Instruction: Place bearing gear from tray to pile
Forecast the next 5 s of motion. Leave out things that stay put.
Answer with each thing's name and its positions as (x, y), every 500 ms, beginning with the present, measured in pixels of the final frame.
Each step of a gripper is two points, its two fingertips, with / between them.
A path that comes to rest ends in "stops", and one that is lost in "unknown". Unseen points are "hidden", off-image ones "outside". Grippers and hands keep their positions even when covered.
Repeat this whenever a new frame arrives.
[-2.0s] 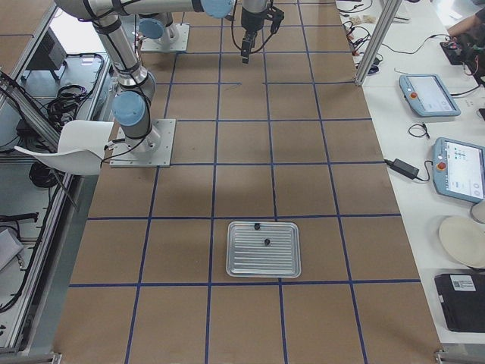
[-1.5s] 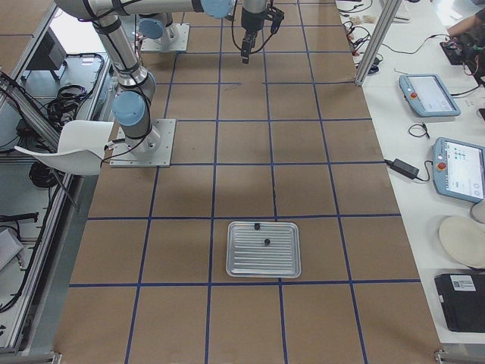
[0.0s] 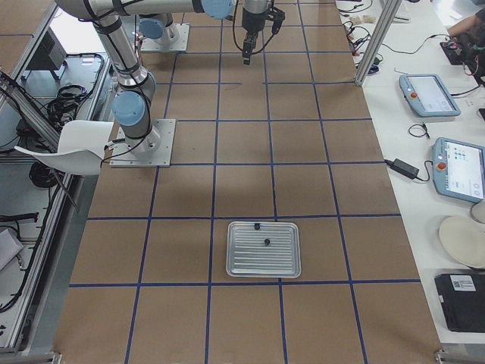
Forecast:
robot's right gripper: (252, 49)/(247, 64) (254, 52)/(248, 67) (260, 77)/(252, 94) (264, 111)/(256, 130) (269, 158)/(266, 180) (267, 198)/(266, 221) (264, 218)/(262, 242) (266, 227)/(263, 249) (268, 232)/(265, 251) (268, 235)/(265, 251) (267, 237)/(265, 250)

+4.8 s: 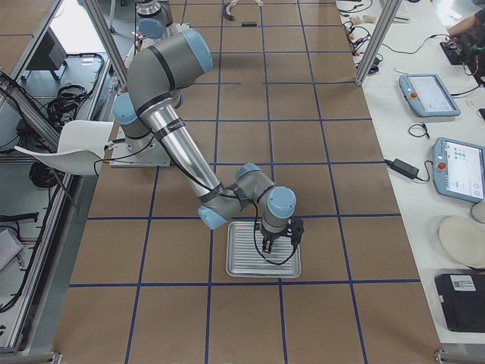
small black bearing gear: hidden hidden (267, 248) (275, 207) (281, 159) (273, 119) (264, 80) (254, 77) hidden hidden hidden
robot's left gripper: outside outside outside outside outside outside outside outside outside outside outside/(260, 4)
robot's right gripper: (268, 236)/(265, 250) (267, 238)/(265, 249) (266, 240)/(265, 246) (271, 216)/(269, 221) (287, 146)/(285, 151) (280, 96)/(279, 100) (265, 77)/(264, 81) (252, 74)/(251, 78) (253, 70)/(250, 77) (266, 70)/(260, 83) (284, 87)/(279, 102)

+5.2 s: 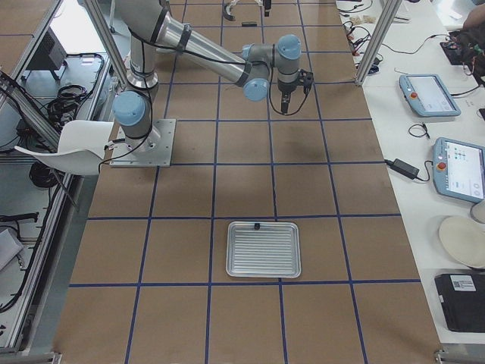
small black bearing gear: hidden hidden (251, 80) (251, 80) (251, 80) (252, 81) (256, 67) (256, 52) (255, 37) (253, 21) (252, 17)
robot's left gripper: (264, 7)/(266, 16) (262, 43)/(264, 54) (255, 62)/(257, 72) (252, 71)/(254, 82) (251, 75)/(253, 85) (252, 79)/(252, 83) (255, 69)/(256, 72) (259, 38)/(259, 41) (254, 16)/(254, 18) (252, 12)/(252, 15) (252, 3)/(253, 11)
robot's right gripper: (287, 95)/(284, 112) (285, 125)/(286, 144) (277, 154)/(284, 174) (264, 178)/(280, 195) (254, 202)/(274, 216) (253, 222)/(274, 233) (253, 220)/(274, 227) (251, 221)/(272, 227) (251, 223)/(269, 229) (250, 225)/(266, 229) (251, 226)/(258, 229)

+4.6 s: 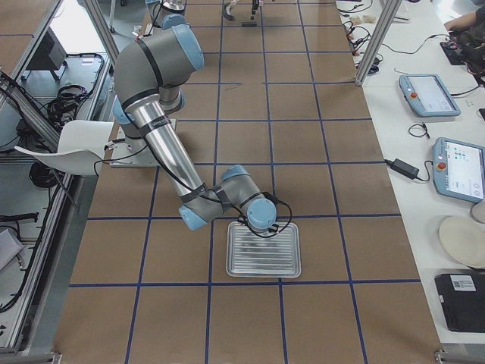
small black bearing gear: hidden hidden hidden hidden hidden hidden hidden (260, 84) (251, 74) hidden hidden
robot's left gripper: (252, 12)/(253, 15) outside/(255, 9) outside outside outside outside outside outside outside outside (252, 2)/(253, 11)
robot's right gripper: (250, 225)/(264, 229) (250, 228)/(256, 230) (251, 229)/(257, 230) (265, 208)/(271, 210) (280, 170)/(285, 173) (275, 121)/(279, 125) (266, 94)/(268, 98) (256, 76)/(258, 80) (248, 69)/(249, 73) (249, 70)/(250, 75) (258, 66)/(261, 80)

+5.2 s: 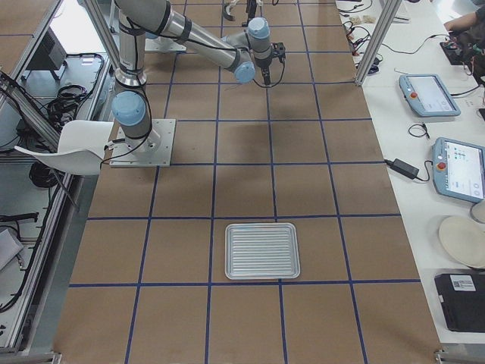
robot's left gripper: (248, 14)/(249, 24) (245, 50)/(248, 61) (246, 65)/(249, 77) (245, 69)/(249, 81) (246, 73)/(249, 81) (249, 74)/(250, 77) (253, 54)/(254, 57) (254, 32)/(255, 35) (254, 17)/(254, 20) (252, 10)/(252, 12) (252, 12)/(252, 14)
robot's right gripper: (264, 68)/(267, 83) (275, 80)/(274, 96) (275, 76)/(273, 92) (276, 69)/(272, 85) (272, 53)/(266, 69) (271, 54)/(266, 69) (265, 63)/(261, 78) (265, 57)/(260, 72) (261, 57)/(256, 72) (258, 58)/(253, 73) (256, 56)/(251, 71)

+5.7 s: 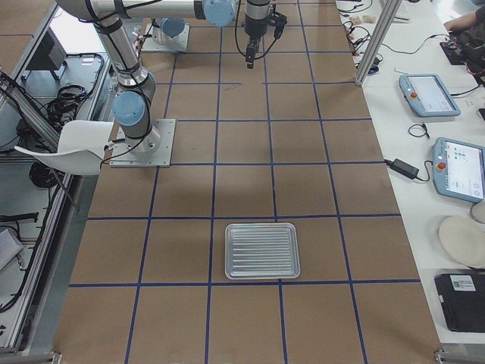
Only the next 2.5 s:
robot's left gripper: (256, 2)/(254, 11) outside outside outside stops
robot's right gripper: (255, 53)/(250, 68) (251, 54)/(246, 69) (247, 52)/(241, 67) stops

